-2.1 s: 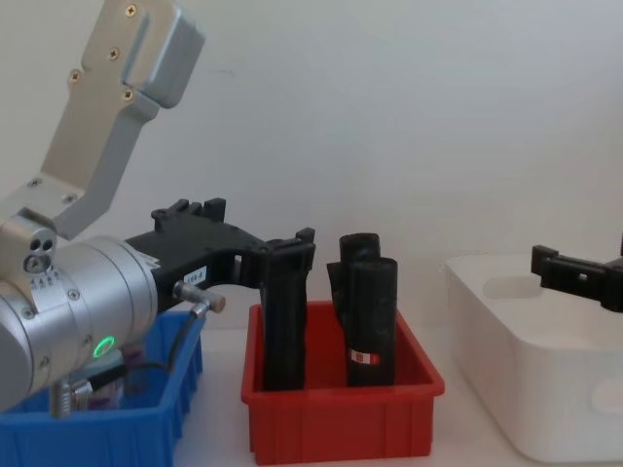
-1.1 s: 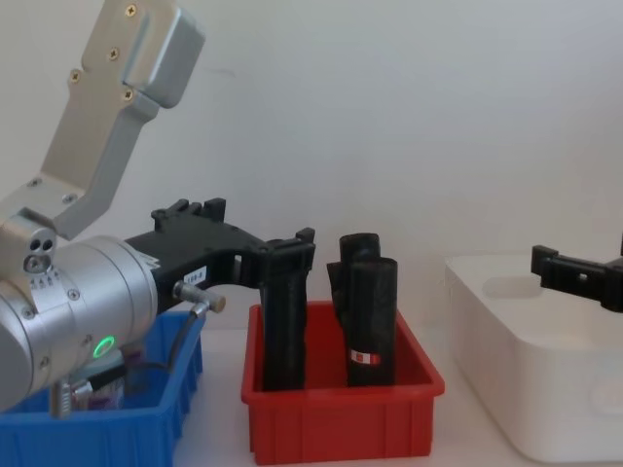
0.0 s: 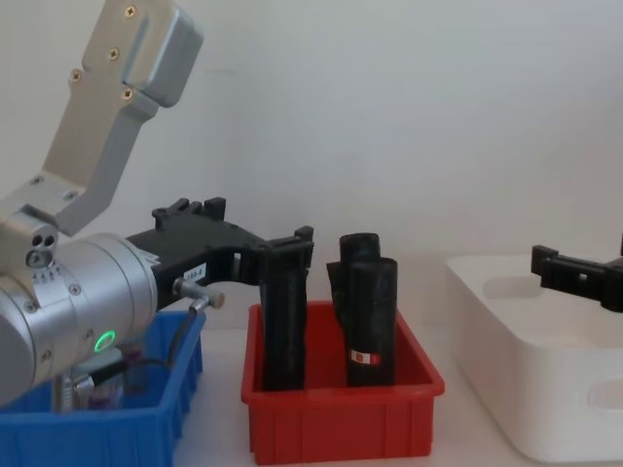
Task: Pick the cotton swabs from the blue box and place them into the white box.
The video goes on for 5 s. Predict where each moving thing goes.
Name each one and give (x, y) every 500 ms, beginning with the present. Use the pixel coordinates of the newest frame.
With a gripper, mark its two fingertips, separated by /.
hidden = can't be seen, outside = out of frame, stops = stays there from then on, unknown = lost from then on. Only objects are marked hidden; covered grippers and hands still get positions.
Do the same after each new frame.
cotton swab jar with light blue lid: (95, 388) (95, 388) (95, 388) (95, 388) (95, 388) (95, 388) (95, 388) (94, 388) (96, 375) (120, 330) (158, 268)
left gripper: (218, 208)/(305, 238) (205, 209)/(288, 234) (177, 220)/(257, 238) (135, 250)/(213, 262) (91, 290)/(168, 302) (69, 327)/(143, 338) (67, 348)/(133, 357) (76, 359)/(124, 367) (83, 349)/(121, 356) (108, 301)/(146, 308) (148, 235)/(186, 242)

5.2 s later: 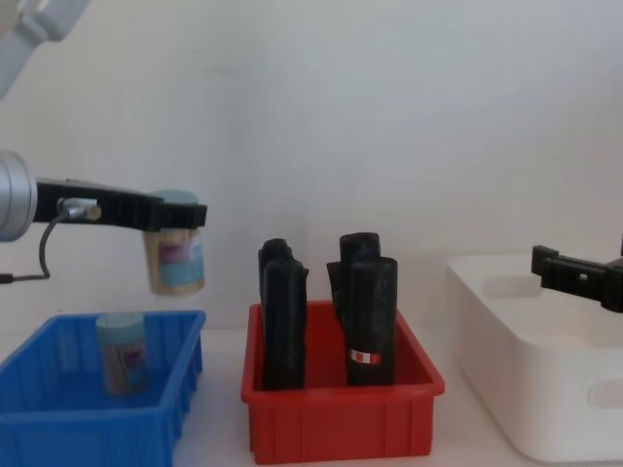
cotton swab jar with light blue lid: (173, 243) (252, 212) (308, 191) (330, 186) (351, 181) (360, 179) (361, 179) (361, 179) (361, 179) (361, 179) (356, 182)
left gripper: (164, 208)/(201, 216) (245, 174)/(280, 181) (303, 151)/(336, 157) (326, 145)/(360, 151) (349, 139)/(383, 145) (359, 137)/(393, 142) (360, 137)/(394, 141) (360, 136)/(394, 141) (360, 136)/(394, 141) (360, 136)/(394, 141) (355, 136)/(396, 142)
right gripper: (538, 259)/(621, 242) (538, 259)/(621, 242) (519, 255)/(603, 236) (470, 244)/(551, 219) (421, 233)/(500, 203) (386, 224)/(463, 191) (360, 216)/(436, 181) (340, 209)/(413, 173) (342, 211)/(412, 175) (344, 212)/(410, 176) (340, 215)/(384, 189)

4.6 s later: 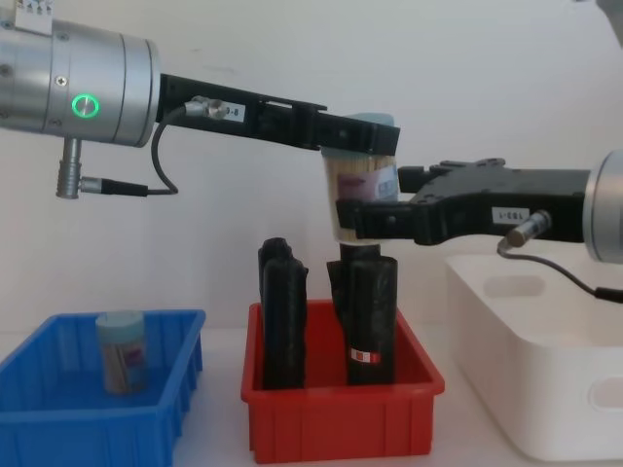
cotton swab jar with light blue lid: (361, 179) (355, 183) (368, 186) (439, 187) (539, 199) (573, 236) (575, 268) hidden hidden hidden hidden
left gripper: (360, 136)/(394, 141) (353, 136)/(396, 142) (328, 131)/(402, 143) (324, 129)/(403, 143) (324, 129)/(403, 143) (324, 129)/(403, 143) (324, 129)/(403, 143) (324, 129)/(403, 143) (324, 129)/(403, 143) (324, 129)/(403, 143) (315, 121)/(383, 139)
right gripper: (343, 213)/(403, 180) (339, 216)/(379, 191) (350, 219)/(391, 194) (420, 221)/(462, 198) (518, 229)/(564, 211) (550, 261)/(594, 247) (549, 292)/(596, 282) (528, 306)/(595, 296) (524, 303)/(596, 293) stops

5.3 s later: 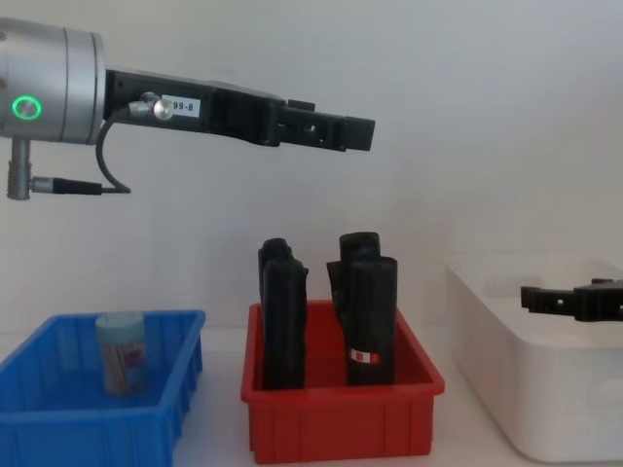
left gripper: (309, 115)/(368, 135) (300, 109)/(357, 131) (295, 118)/(355, 143) (285, 143)/(351, 172) (269, 166)/(341, 198) (250, 183)/(328, 214) (231, 199)/(315, 231) (219, 209)/(308, 240) stops
right gripper: (526, 298)/(597, 288) (526, 298)/(597, 288) (526, 296)/(599, 285) (529, 288)/(607, 275) (532, 277)/(615, 262) (535, 270)/(618, 255) (537, 262)/(621, 247) (531, 263)/(614, 246) (512, 274)/(593, 254) (494, 286)/(572, 262) (458, 298)/(530, 270)

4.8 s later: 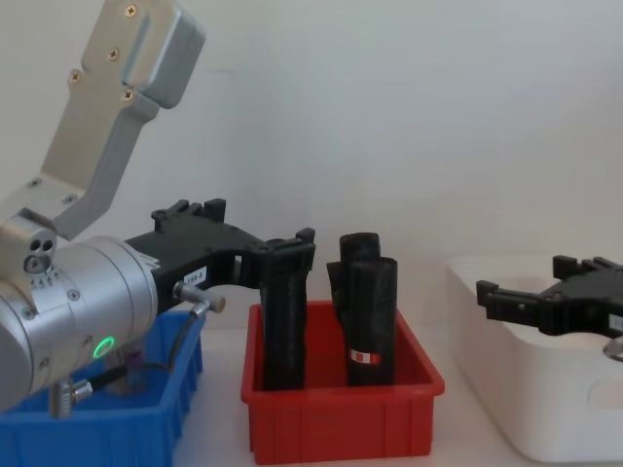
black garbage bag roll with red label: (370, 339) (370, 339) (370, 339) (370, 333) (370, 306) (377, 270) (415, 204) (479, 171) (539, 185) (570, 241) (586, 332)
right gripper: (483, 293)/(559, 267) (424, 307)/(488, 276) (377, 320)/(429, 284) (351, 308)/(400, 283) (351, 282)/(392, 261) (359, 247)/(393, 230) (401, 182)/(434, 165) (468, 147)/(504, 132) (530, 161)/(567, 145) (552, 197)/(598, 181) (548, 203)/(616, 187)

